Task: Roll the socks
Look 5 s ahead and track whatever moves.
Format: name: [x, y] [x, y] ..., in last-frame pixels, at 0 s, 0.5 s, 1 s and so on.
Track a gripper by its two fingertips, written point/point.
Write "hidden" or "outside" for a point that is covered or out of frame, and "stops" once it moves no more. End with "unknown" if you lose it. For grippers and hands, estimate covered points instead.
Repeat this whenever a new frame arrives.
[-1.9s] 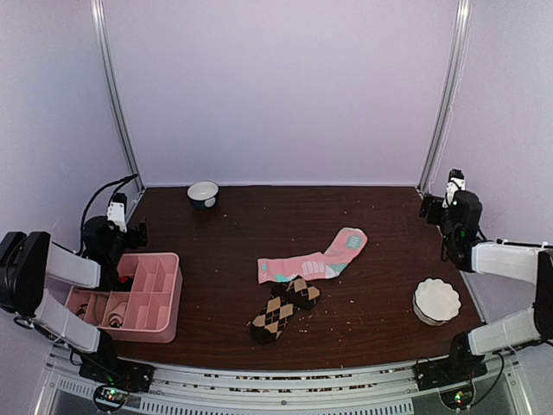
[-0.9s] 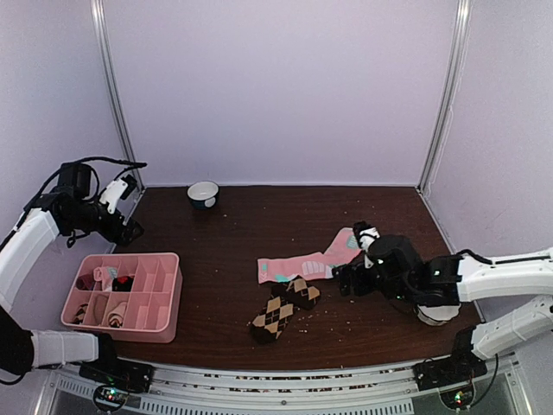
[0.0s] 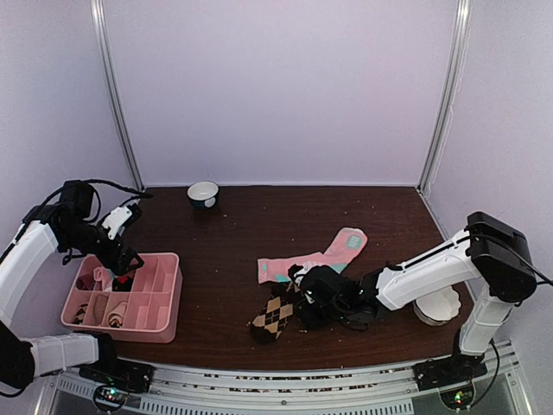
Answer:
brown argyle sock: [283, 308] [285, 307] [286, 307] [288, 279] [301, 212] [282, 282] [277, 307] [277, 307] [277, 307] [279, 300] [280, 293]
robot's left gripper: [123, 243]/[142, 263] [125, 248]/[143, 269] [125, 247]/[142, 268] [125, 243]/[142, 264] [125, 241]/[143, 263] [136, 242]/[151, 267] [159, 248]/[168, 279] [209, 260]/[213, 292] [266, 268]/[271, 300] [270, 254]/[276, 286] [271, 251]/[274, 284]
robot's right gripper: [295, 312]/[311, 301] [304, 303]/[318, 294] [310, 301]/[310, 301] [300, 257]/[301, 257] [307, 172]/[308, 172] [280, 319]/[281, 318] [263, 341]/[283, 328] [278, 354]/[306, 328] [301, 363]/[325, 332] [284, 368]/[301, 336] [280, 353]/[291, 328]

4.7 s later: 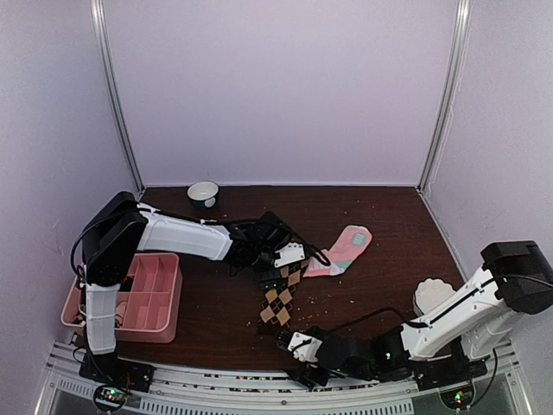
robot's left gripper: [273, 248]/[279, 280] [265, 244]/[268, 279] [236, 254]/[238, 290] [239, 287]/[235, 324] [257, 308]/[247, 336] [262, 324]/[254, 341] [267, 326]/[265, 329] [265, 328]/[265, 328] [266, 329]/[266, 330] [267, 332]/[267, 332] [264, 333]/[263, 335]
robot's right gripper: [282, 369]/[296, 339] [276, 347]/[284, 325] [277, 341]/[281, 330] [276, 332]/[276, 332] [276, 330]/[276, 330] [274, 331]/[274, 331] [273, 328]/[274, 328] [287, 321]/[297, 317] [339, 282]/[363, 277] [312, 332]/[326, 313] [269, 337]/[277, 322]

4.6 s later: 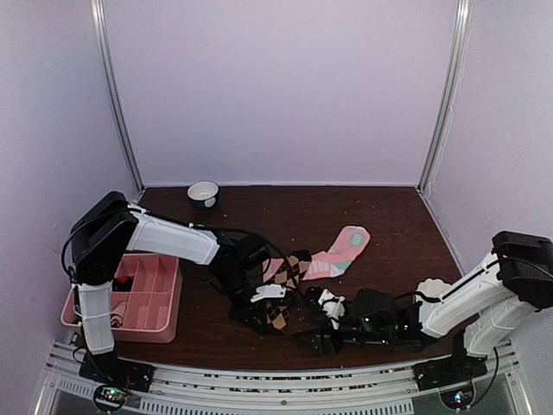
robot's left gripper: [265, 331]/[265, 332] [263, 333]/[262, 335] [262, 333]/[261, 336] [261, 335]/[260, 337] [254, 319]/[248, 331] [246, 304]/[239, 324] [245, 290]/[239, 316] [239, 296]/[230, 325] [255, 318]/[244, 343] [259, 322]/[253, 337] [263, 320]/[260, 330]
robot's right gripper: [295, 336]/[306, 318] [270, 337]/[277, 323] [297, 324]/[310, 307] [274, 340]/[283, 323] [277, 360]/[284, 341] [277, 349]/[280, 336] [271, 346]/[273, 339] [276, 334]/[276, 334] [278, 327]/[278, 327] [277, 330]/[277, 330] [275, 332]/[275, 332]

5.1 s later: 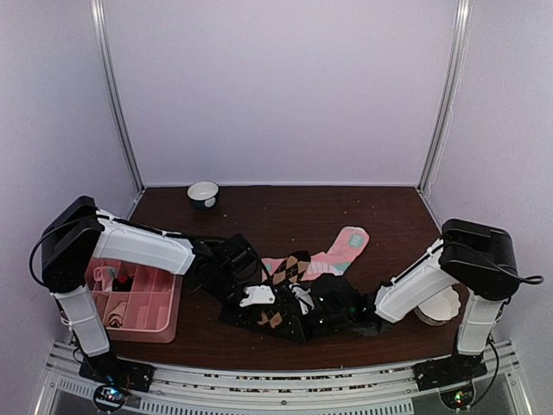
robot's left gripper: [260, 321]/[258, 330] [262, 328]/[262, 328] [262, 327]/[262, 327] [263, 327]/[263, 327] [262, 326]/[262, 326] [262, 326]/[262, 326] [262, 326]/[262, 326] [256, 316]/[255, 325] [248, 305]/[241, 326] [266, 320]/[258, 336] [267, 321]/[264, 327]
robot's right gripper: [274, 332]/[275, 332] [274, 334]/[278, 333] [296, 340]/[317, 325] [315, 333]/[343, 308] [273, 348]/[278, 330] [271, 341]/[272, 330] [270, 333]/[272, 325] [270, 331]/[271, 328] [273, 331]/[274, 330] stops

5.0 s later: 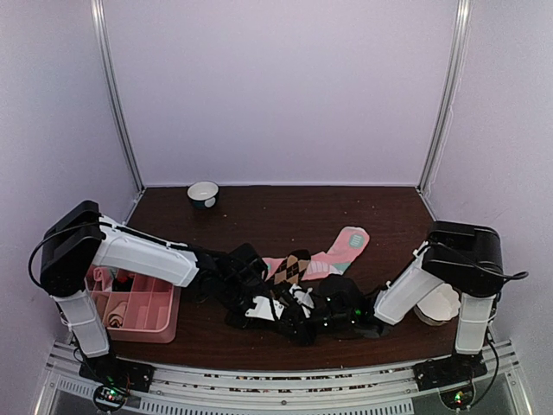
robot's left gripper: [267, 321]/[264, 327] [265, 326]/[265, 327] [262, 323]/[262, 323] [260, 328]/[260, 328] [260, 327]/[260, 327] [260, 327]/[260, 327] [257, 325]/[257, 329] [247, 301]/[245, 315] [259, 322]/[253, 335] [262, 323]/[258, 334] [264, 320]/[259, 331]
robot's right gripper: [276, 331]/[276, 331] [278, 334]/[281, 329] [299, 334]/[314, 317] [316, 310]/[338, 295] [280, 346]/[286, 330] [276, 333]/[277, 326] [274, 326]/[274, 326] [276, 329]/[276, 328] [274, 332]/[274, 332] stops

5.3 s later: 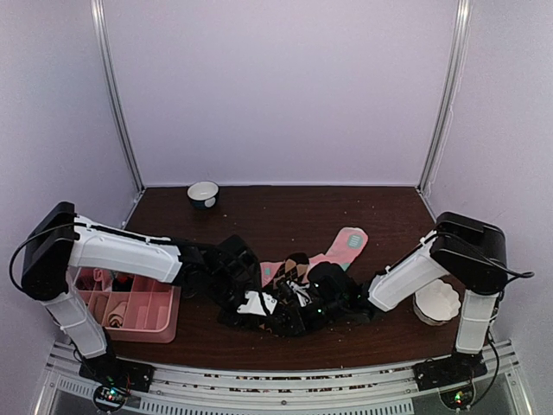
robot's left gripper: [264, 317]/[259, 330] [265, 322]/[260, 333] [267, 318]/[262, 330] [269, 321]/[265, 330] [268, 322]/[268, 323] [266, 320]/[265, 320] [261, 324]/[261, 324] stops
robot's right gripper: [275, 332]/[275, 332] [275, 332]/[275, 332] [275, 332]/[275, 332] [276, 333]/[276, 333] [282, 330]/[286, 330] [315, 317]/[328, 310] [324, 306]/[344, 301] [324, 289]/[348, 290] [312, 331]/[329, 314] [272, 335]/[281, 317] [269, 327]/[273, 316]

